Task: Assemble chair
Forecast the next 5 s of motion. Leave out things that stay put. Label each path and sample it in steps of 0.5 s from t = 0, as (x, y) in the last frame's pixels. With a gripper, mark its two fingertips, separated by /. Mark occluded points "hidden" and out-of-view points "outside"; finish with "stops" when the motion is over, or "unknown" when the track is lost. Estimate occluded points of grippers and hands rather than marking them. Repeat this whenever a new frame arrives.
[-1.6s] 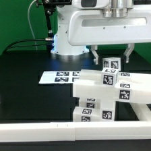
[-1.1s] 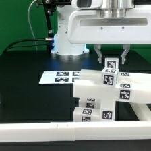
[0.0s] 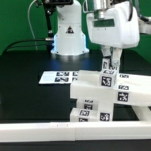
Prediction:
white cube nut with markers: (110, 66) (110, 66) (110, 66) (110, 66) (110, 66) (107, 66) (108, 66) (109, 67) stops
gripper: (109, 63)/(114, 65) (109, 63)/(114, 66) (103, 62)/(123, 65) (95, 67)/(123, 68) (98, 70)/(117, 71) (102, 70)/(112, 71) (106, 69)/(112, 72) (102, 67)/(119, 72) (98, 67)/(126, 69) (102, 69)/(119, 69) (103, 68)/(115, 70)

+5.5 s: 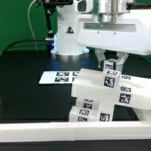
white cube nut with markers: (111, 67) (102, 67) (102, 67) (102, 67) (102, 67) (102, 68) (100, 68) stops
white chair assembly: (113, 97) (108, 97) stops
gripper: (106, 68)/(115, 70) (96, 68)/(101, 71) (96, 68)/(98, 71) (91, 67)/(105, 72) (90, 68)/(115, 71) (89, 69)/(112, 70) (94, 70)/(105, 71) (96, 70)/(104, 72) (99, 70)/(103, 72) (94, 68)/(107, 73) (89, 67)/(113, 70)

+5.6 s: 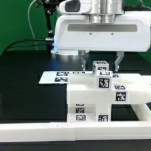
white cube nut with markers: (101, 68) (99, 68) (99, 68) (100, 68) (99, 68) (100, 68) (100, 68) (100, 68) (98, 68) (97, 68) (96, 68)
white chair assembly: (108, 97) (108, 97) (108, 97) (108, 97) (107, 97) (107, 97) (107, 97) (107, 97) (107, 97) (106, 97) (104, 97)
gripper: (90, 69)/(111, 70) (93, 69)/(105, 70) (94, 68)/(102, 71) (95, 68)/(100, 71) (99, 68)/(97, 71) (101, 67)/(96, 72) (97, 65)/(100, 72) (92, 66)/(107, 71) (86, 68)/(110, 71) (92, 69)/(101, 71) (93, 69)/(96, 72)

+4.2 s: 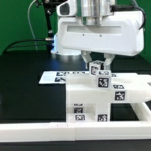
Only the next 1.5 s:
white chair assembly: (107, 97) (105, 97) stops
gripper: (90, 69)/(106, 71) (92, 69)/(98, 71) (94, 69)/(95, 72) (100, 68)/(99, 72)

